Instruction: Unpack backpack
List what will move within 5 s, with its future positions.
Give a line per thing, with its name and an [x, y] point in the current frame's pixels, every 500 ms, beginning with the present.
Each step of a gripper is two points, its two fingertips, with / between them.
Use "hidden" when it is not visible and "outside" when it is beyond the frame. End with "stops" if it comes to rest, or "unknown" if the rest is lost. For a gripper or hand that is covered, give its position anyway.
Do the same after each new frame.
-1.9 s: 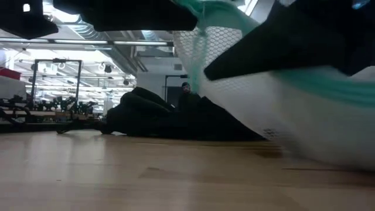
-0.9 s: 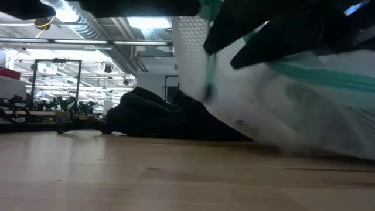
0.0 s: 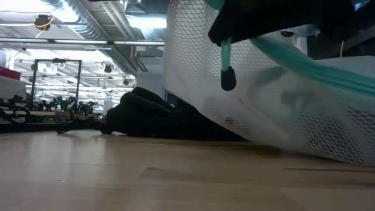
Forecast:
white mesh pouch with teal zipper: [278, 85] [280, 81] [280, 78] [281, 75] [281, 72] [278, 72] [275, 72] [277, 73] [263, 110] [258, 122] [258, 122]
robot's left gripper: outside outside outside outside outside outside outside outside outside outside [209, 27]/[197, 40]
robot's right gripper: [212, 38]/[213, 39] [281, 28]/[281, 28] outside outside outside outside outside outside outside outside outside

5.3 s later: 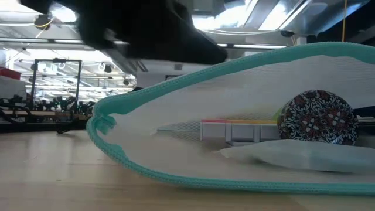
white mesh pouch with teal zipper: [258, 122] [258, 122] [256, 116] [253, 109] [255, 105] [258, 109] [258, 123] [261, 121] [262, 123] [261, 130] [261, 130]
rainbow weekly pill organizer: [275, 131] [275, 131] [274, 131] [272, 131] [271, 131] [270, 131] [266, 130] [261, 129] [255, 129] stops
round patterned tin: [318, 121] [318, 121] [313, 121] [308, 120] [304, 120] [300, 122] [291, 129] [286, 133] [275, 134] [267, 132] [267, 132]
translucent white packet: [305, 155] [305, 155] [306, 157] [307, 159] [305, 159] [294, 156] [269, 149] [250, 144] [238, 142] [233, 142] [233, 142]
small white printed box: [368, 120] [368, 120] [366, 121] [363, 122] [362, 122] [361, 125] [356, 131] [351, 134] [347, 131] [346, 128] [346, 128]
white wall charger: [368, 142] [368, 142] [365, 143] [362, 143] [360, 144] [356, 146] [347, 146] [338, 147] [327, 145] [321, 144] [321, 144]
robot's left gripper: [224, 55]/[222, 60] [219, 79]/[210, 67] [222, 60]/[214, 44] [197, 91]/[185, 80] [196, 92]/[183, 82] [196, 92]/[184, 83] [193, 96]/[181, 89] [197, 85]/[184, 73] [198, 41]/[182, 11] [192, 49]/[174, 23] [189, 56]/[168, 33]
robot's right gripper: outside [293, 76]/[308, 71] [245, 95]/[257, 97] [265, 140]/[275, 139] [263, 144]/[269, 143] [264, 144]/[264, 143] [259, 114]/[259, 114] [260, 67]/[260, 67] [252, 33]/[252, 33] [248, 51]/[250, 52] [254, 97]/[257, 90]

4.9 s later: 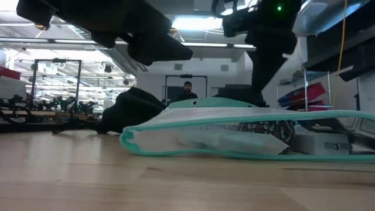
white mesh pouch with teal zipper: [261, 130] [261, 130] [255, 124] [255, 125] [245, 117] [243, 104] [245, 98] [256, 98] [275, 98] [294, 96] [299, 91]
rainbow weekly pill organizer: [252, 130] [252, 130] [251, 128] [250, 130] [237, 122] [226, 115] [220, 119] [224, 120] [235, 122] [248, 123] [254, 123]
round patterned tin: [267, 132] [267, 132] [270, 131] [270, 131] [256, 134] [241, 134] [233, 135] [235, 134] [243, 133] [259, 133] [270, 134]
translucent white packet: [233, 142] [233, 142] [240, 144] [238, 145] [213, 143] [186, 142] [179, 143] [182, 142] [193, 141] [208, 141] [215, 141]
small white printed box: [346, 128] [346, 128] [343, 127] [341, 127] [328, 132] [312, 133] [305, 132] [308, 133] [320, 134] [337, 136] [344, 137]
white wall charger: [321, 144] [321, 144] [322, 144] [323, 144] [300, 142] [284, 140] [270, 139] [270, 138] [278, 137] [291, 136] [297, 136]
robot's left gripper: [189, 55]/[169, 32] [187, 59]/[166, 38] stops
robot's right gripper: [253, 93]/[256, 87] [258, 120]/[262, 113] [239, 135]/[247, 131] [241, 138]/[242, 137] [237, 98]/[237, 98] [239, 64]/[239, 64] [240, 61]/[240, 61] [248, 63]/[248, 63] [268, 67]/[268, 67] [298, 63]/[298, 63] [303, 59]/[303, 59]

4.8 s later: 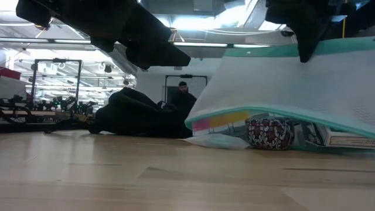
white mesh pouch with teal zipper: [302, 94] [295, 87] [276, 73] [270, 68] [267, 63] [265, 55] [262, 47] [256, 40] [231, 29] [217, 73] [214, 88]
rainbow weekly pill organizer: [255, 123] [254, 123] [226, 120] [197, 121] [192, 121] [185, 125] [177, 129] [172, 131] stops
small white printed box: [346, 137] [342, 138] [309, 132] [296, 130] [290, 127] [300, 131] [316, 137] [325, 141] stops
robot's left gripper: [187, 61]/[168, 40] [187, 62]/[168, 40] [187, 61]/[168, 40] [187, 61]/[168, 40] [186, 61]/[168, 40] [186, 62]/[168, 40] [186, 62]/[168, 39] [186, 62]/[168, 40] [189, 58]/[173, 32] [184, 83]/[165, 64] [179, 90]/[155, 75]
robot's right gripper: [305, 60]/[305, 60] [295, 57]/[295, 57] [274, 24]/[274, 24] [272, 24]/[272, 24] [271, 23]/[271, 23] [268, 10]/[268, 10] [267, 8]/[267, 8] [264, 6]/[264, 6] outside [226, 56]/[226, 56] [220, 88]/[220, 88]

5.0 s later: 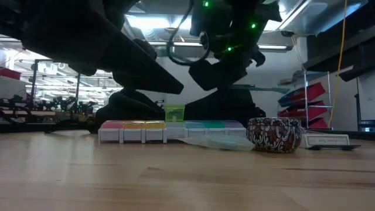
white mesh pouch with teal zipper: [214, 88] [214, 91] [214, 94] [211, 95] stops
robot's left gripper: [179, 90]/[155, 75] [180, 89]/[156, 73] [180, 90]/[157, 74] [178, 93]/[151, 79] [173, 101]/[146, 95] [164, 70]/[148, 62] [142, 81]/[151, 82] [173, 87]/[181, 98] [185, 85]/[185, 85] [187, 85]/[187, 85] [179, 100]/[179, 100]
robot's right gripper: [220, 88]/[220, 88] [217, 82]/[223, 80] [202, 85]/[224, 81] [199, 94]/[217, 90] [198, 69]/[214, 70] [201, 12]/[213, 38] outside/[247, 26] [227, 7]/[245, 49] [227, 8]/[245, 50] [227, 7]/[244, 50] [225, 1]/[243, 46]

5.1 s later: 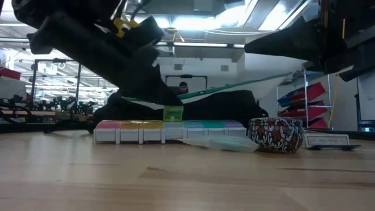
rainbow weekly pill organizer: [169, 132] [168, 132] [167, 131] [162, 130] [154, 129] [154, 132] stops
robot's left gripper: [181, 105]/[181, 105] [181, 114]/[181, 114] [173, 125]/[173, 125] [172, 125]/[172, 125] [152, 144]/[152, 144] [161, 101]/[161, 101] [174, 21]/[174, 21] [170, 49]/[167, 43] [175, 57]/[170, 52] [182, 60]/[179, 57] [183, 61]/[180, 57]
robot's right gripper: [225, 1]/[243, 46] [225, 9]/[243, 47] [222, 11]/[240, 49] [222, 11]/[240, 49] [222, 11]/[240, 49] [225, 29]/[243, 60] [202, 28]/[221, 37] [249, 25]/[261, 31] [236, 66]/[244, 74] [234, 86]/[238, 99] [245, 86]/[246, 101]

